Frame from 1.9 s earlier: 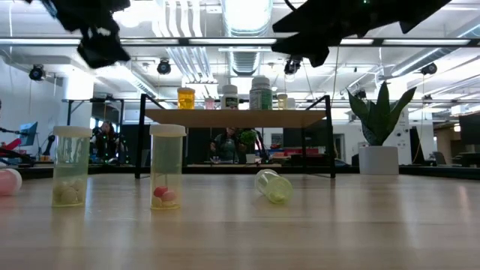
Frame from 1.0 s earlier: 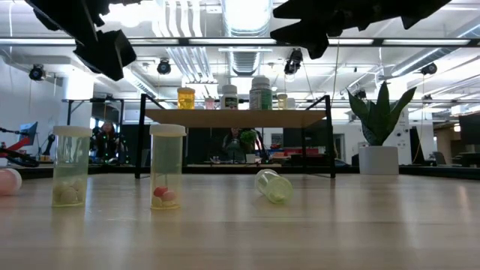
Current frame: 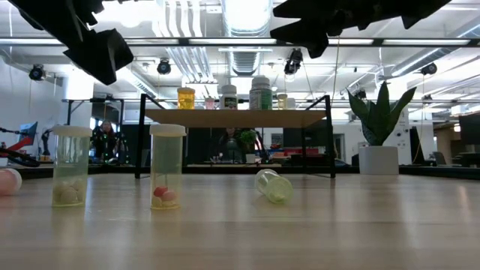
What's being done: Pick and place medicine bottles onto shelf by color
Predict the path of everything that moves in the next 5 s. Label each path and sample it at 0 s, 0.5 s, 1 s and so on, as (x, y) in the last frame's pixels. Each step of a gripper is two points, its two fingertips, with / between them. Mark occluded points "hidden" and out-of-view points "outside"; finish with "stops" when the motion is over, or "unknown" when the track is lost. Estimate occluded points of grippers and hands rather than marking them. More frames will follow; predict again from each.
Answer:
green vial with pale pills: (71, 167) (71, 167) (71, 167) (73, 163) (75, 159) (77, 154) (78, 166) stops
robot's left gripper: (106, 76)/(76, 42) (100, 83)/(68, 53) (90, 138)/(53, 122) (87, 149)/(58, 139) (83, 147)/(63, 141) (84, 137)/(64, 129) (99, 115)/(83, 104) (122, 78)/(113, 65) (143, 67)/(135, 53) (154, 49)/(147, 35) (144, 31)/(136, 17)

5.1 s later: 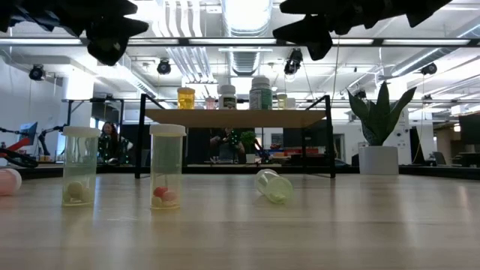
yellow vial with red and pink pills: (167, 167) (167, 167) (167, 167) (167, 167) (167, 167) (167, 167) (167, 167) (167, 167) (167, 167) (166, 160) (165, 149)
robot's left gripper: (144, 24)/(136, 10) (136, 15)/(128, 1) (130, 16)/(122, 2) (131, 19)/(123, 5) (131, 19)/(123, 4) (131, 17)/(123, 3) (131, 17)/(123, 3) (133, 20)/(125, 6) stops
robot's right gripper: (281, 6)/(274, 30) (273, 5)/(265, 33) outside/(261, 19) outside/(246, 14) outside/(201, 30) (163, 104)/(175, 124) (164, 132)/(178, 145) (161, 128)/(176, 143) (160, 128)/(175, 142) (161, 130)/(174, 140) (165, 132)/(171, 138)

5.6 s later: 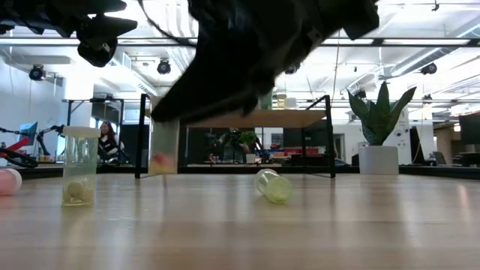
yellow vial with red and pink pills: (164, 136) (193, 111) (222, 87) (258, 77) (287, 83) (294, 96) (297, 99) stops
robot's left gripper: (133, 22)/(125, 7) (133, 23)/(125, 9) (133, 22)/(125, 8) (133, 22)/(125, 8) (133, 21)/(125, 7) (134, 22)/(125, 8) (135, 22)/(127, 8) (135, 23)/(128, 9) (136, 24)/(128, 10) (136, 21)/(128, 7) (141, 3)/outside
robot's right gripper: (162, 105)/(168, 112) (187, 71)/(191, 78) (215, 66)/(218, 70) (266, 55)/(268, 59) (282, 75)/(285, 78) (291, 93)/(295, 95) (293, 95)/(297, 97) (290, 90)/(297, 95) (292, 77)/(301, 82) (294, 27)/(300, 38) outside/(294, 0)

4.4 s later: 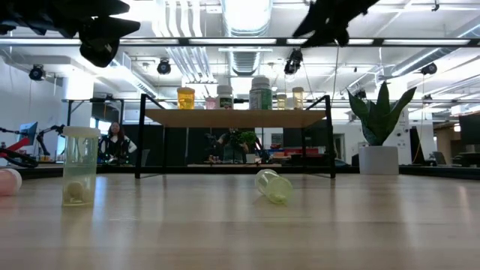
robot's left gripper: (136, 23)/(128, 10) (139, 7)/outside (150, 0)/outside (151, 1)/outside outside outside (148, 21)/(140, 7) (153, 31)/(141, 9) (149, 51)/(135, 28) (126, 70)/(105, 46) (115, 115)/(84, 93)
robot's right gripper: (293, 41)/(300, 50) outside/(295, 7) outside outside outside outside outside/(286, 0) stops

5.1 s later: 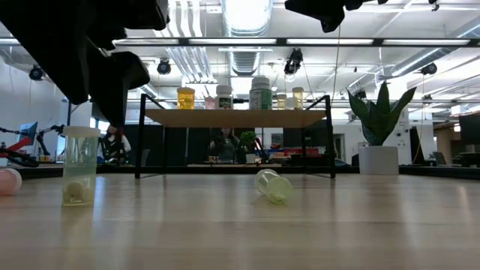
green vial with pale pills: (80, 167) (80, 167) (80, 167) (81, 167) (81, 167) (85, 167) (87, 166) (94, 158) (111, 116) (169, 78) (185, 83)
robot's left gripper: (114, 119)/(82, 96) (106, 129)/(73, 110) (108, 145)/(76, 132) (98, 144)/(77, 135) (93, 144)/(74, 136) (97, 144)/(79, 138) (97, 146)/(80, 140) (95, 146)/(85, 142) (112, 105)/(103, 98) (167, 69)/(165, 63) (182, 75)/(183, 72)

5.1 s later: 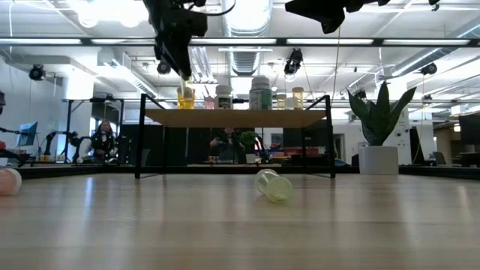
green vial with pale pills: (186, 86) (175, 97) (173, 98) stops
robot's left gripper: (183, 78)/(184, 76) (171, 89)/(173, 87) (170, 94)/(172, 92) (166, 90)/(169, 87) (156, 81)/(159, 79) (145, 47)/(148, 41) (76, 89)/(78, 77) (10, 126)/(10, 117) (10, 145)/(10, 136) outside/(1, 151) outside
robot's right gripper: outside/(287, 4) outside/(287, 4) outside/(287, 4) outside/(287, 4) outside/(287, 4) outside/(288, 9) outside/(287, 8) outside/(286, 11) outside/(278, 17) stops

